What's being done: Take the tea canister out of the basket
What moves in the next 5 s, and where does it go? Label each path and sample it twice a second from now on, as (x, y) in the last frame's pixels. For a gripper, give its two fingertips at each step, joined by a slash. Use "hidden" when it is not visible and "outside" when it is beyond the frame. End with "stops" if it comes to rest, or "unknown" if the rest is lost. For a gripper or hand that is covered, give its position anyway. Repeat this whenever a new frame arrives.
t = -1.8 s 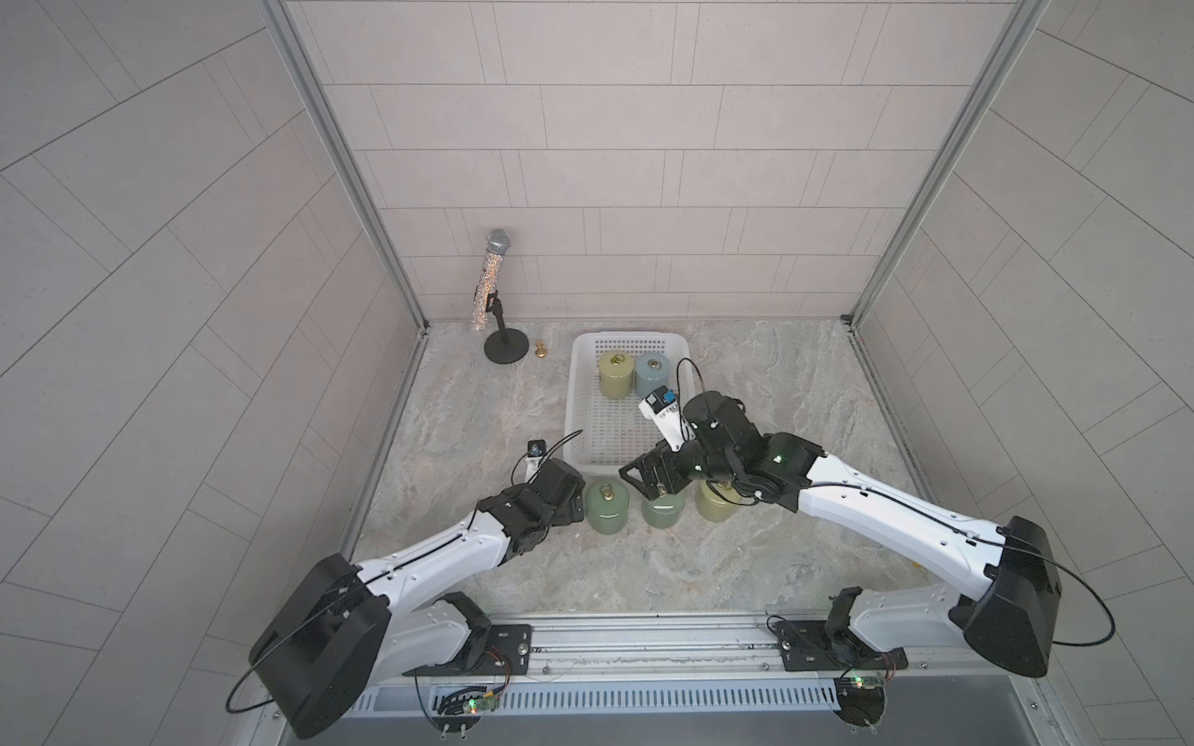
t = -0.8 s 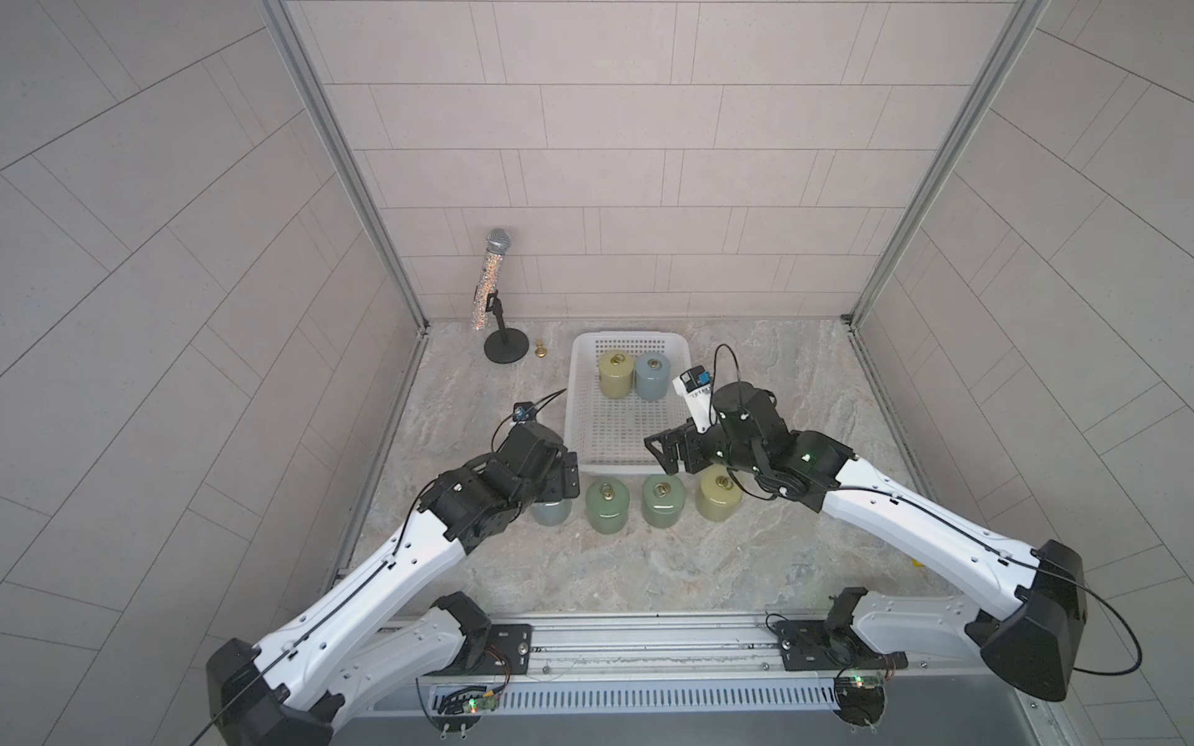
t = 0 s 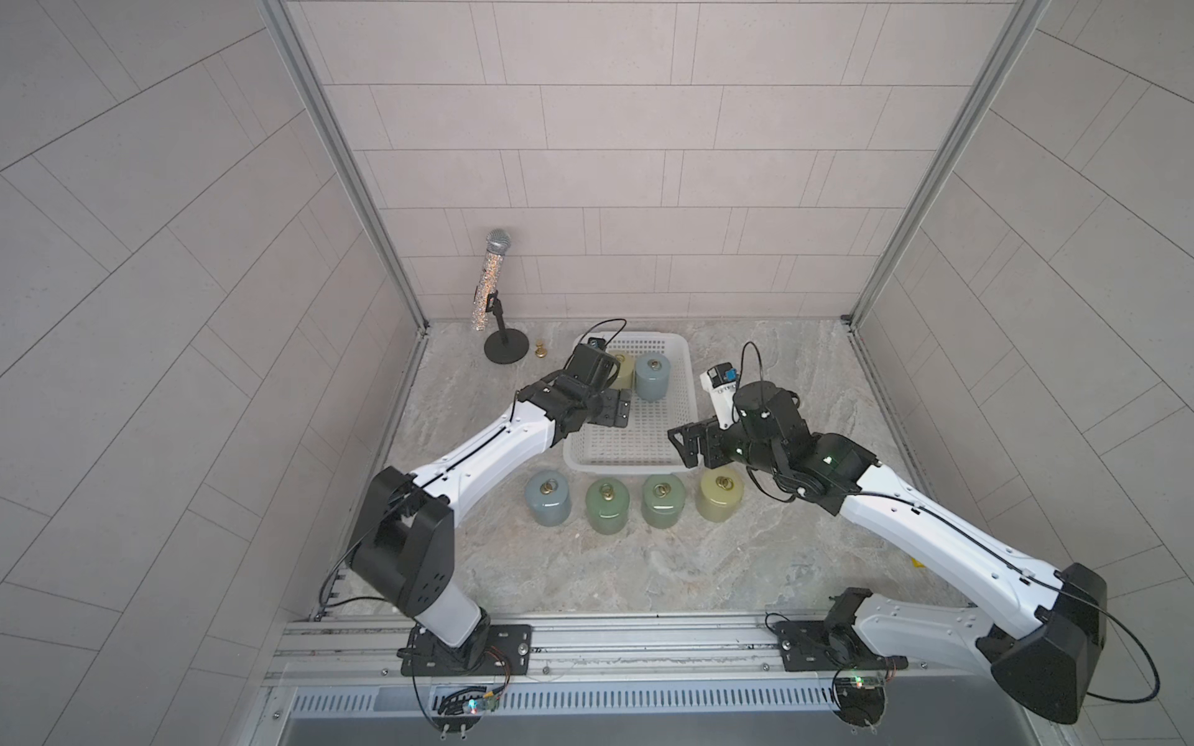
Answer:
left gripper: (625, 425)/(631, 394) (627, 401)/(634, 371) (636, 399)/(642, 371) (638, 395)/(644, 369) (636, 396)/(641, 370) (634, 398)/(640, 371) (627, 405)/(634, 373) (592, 428)/(598, 389) (539, 466)/(539, 428) (524, 495)/(531, 458) (523, 503)/(536, 462)
right gripper: (670, 433)/(687, 466) (670, 433)/(688, 466) (666, 423)/(683, 455) (666, 423)/(683, 453) (665, 424)/(683, 454) (664, 426)/(683, 456) (656, 434)/(679, 463) (627, 459)/(658, 486) (596, 484)/(631, 508) stops

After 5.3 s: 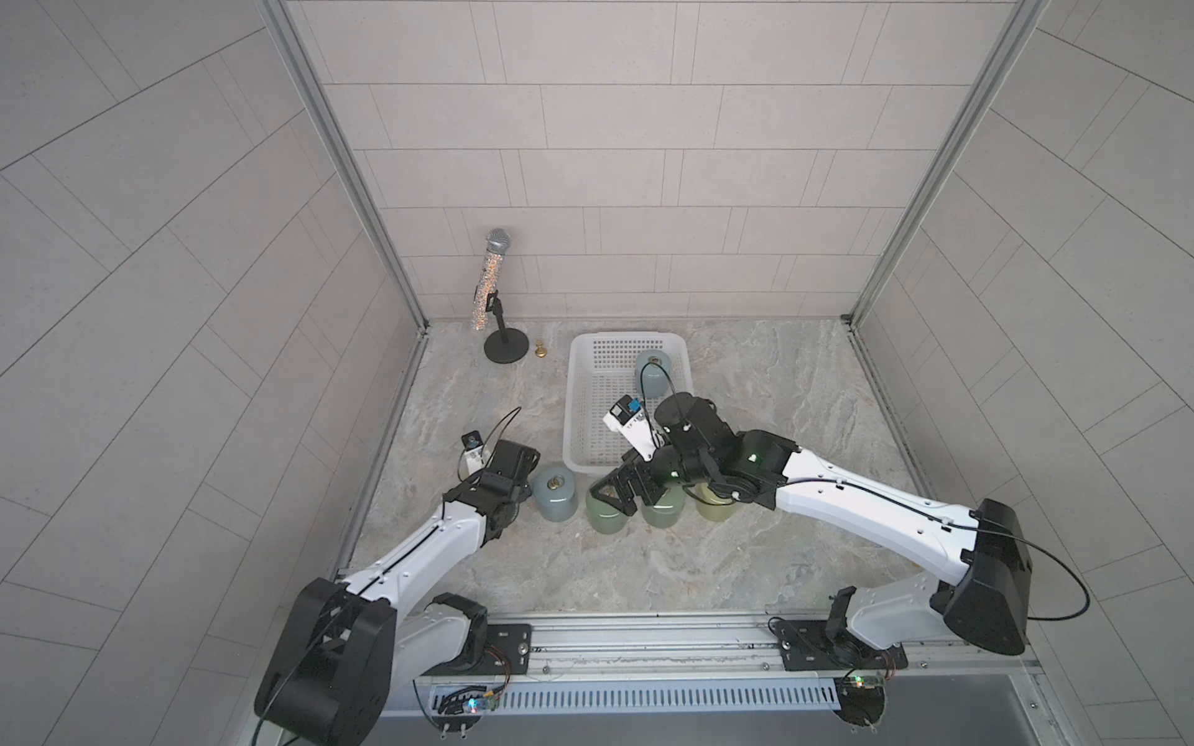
left gripper: (524, 500)/(539, 457) (528, 496)/(539, 451) (529, 492)/(536, 449) (520, 476)/(530, 445) (542, 455)/(544, 425) (566, 448)/(569, 418) (571, 448)/(579, 420) (570, 445)/(579, 416) (569, 444)/(578, 415) (570, 446)/(580, 418) (585, 459)/(599, 430)
right gripper: (591, 489)/(627, 513) (591, 489)/(627, 513) (591, 489)/(627, 513) (607, 467)/(636, 494) (634, 411)/(646, 441) (635, 373)/(639, 405) (627, 361)/(629, 391) (623, 355)/(623, 383) (621, 357)/(622, 384) (623, 361)/(626, 388) (644, 370)/(646, 401)

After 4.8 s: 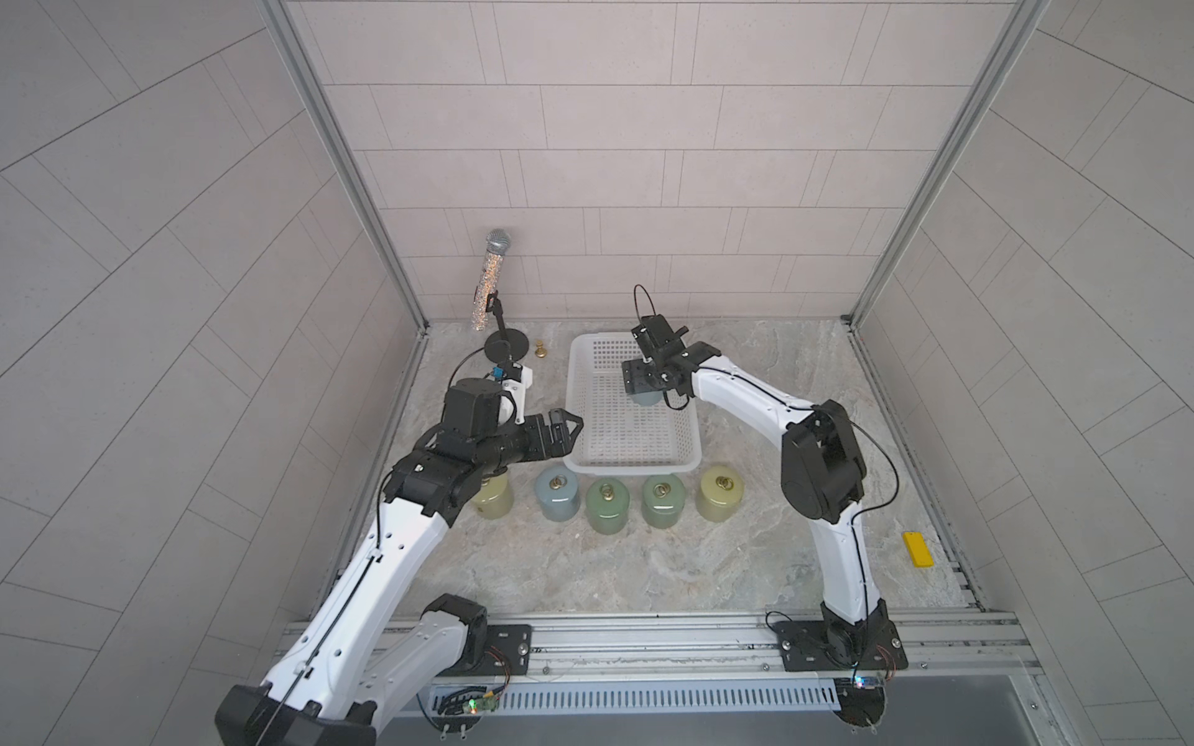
blue tea canister: (645, 382) (694, 399) (756, 423) (771, 459) (779, 487) stops
left gripper: (571, 448)/(582, 420) (607, 476)/(623, 446) (638, 490)/(657, 463) (642, 492)/(661, 464) (644, 492)/(664, 464) (644, 492)/(663, 464) (641, 489)/(659, 460) (614, 458)/(620, 423) (547, 434)/(564, 402) (453, 436)/(513, 421) (429, 441)/(502, 425)
right gripper: (623, 364)/(627, 394) (674, 378)/(675, 412) (739, 397)/(737, 433) (755, 430)/(751, 464) (764, 456)/(758, 490) (761, 459)/(755, 493) (764, 445)/(758, 479) (772, 417)/(766, 452) (779, 403)/(796, 433) (785, 411)/(850, 430) (780, 419)/(861, 439)

